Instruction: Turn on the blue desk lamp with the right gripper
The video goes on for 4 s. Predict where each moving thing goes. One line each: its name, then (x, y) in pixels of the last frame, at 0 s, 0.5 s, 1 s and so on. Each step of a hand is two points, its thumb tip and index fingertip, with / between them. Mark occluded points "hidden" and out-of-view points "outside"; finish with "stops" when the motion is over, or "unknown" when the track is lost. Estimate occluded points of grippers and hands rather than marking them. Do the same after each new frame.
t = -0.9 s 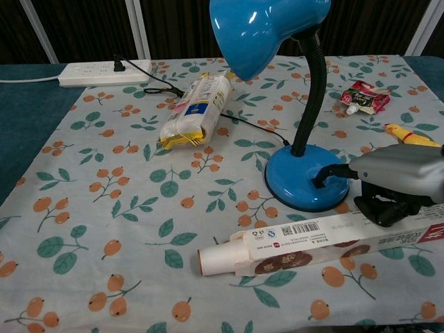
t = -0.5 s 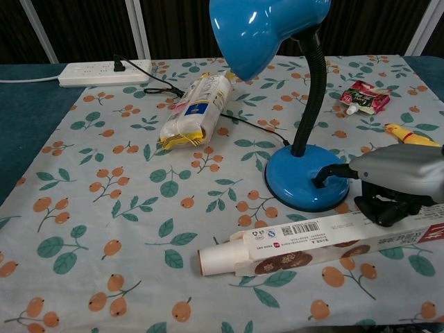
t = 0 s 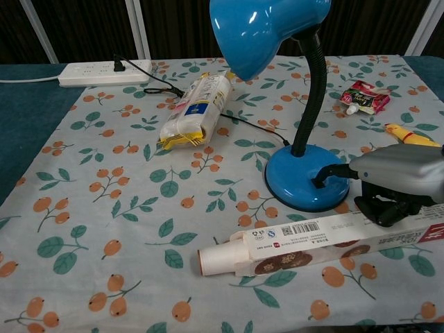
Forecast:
right robot hand: (357, 200)/(317, 182) (358, 201)/(317, 182) (359, 203)/(317, 182) (359, 204)/(316, 184) (358, 207)/(316, 184) (358, 200)/(317, 182) (410, 125)/(367, 104) outside outside

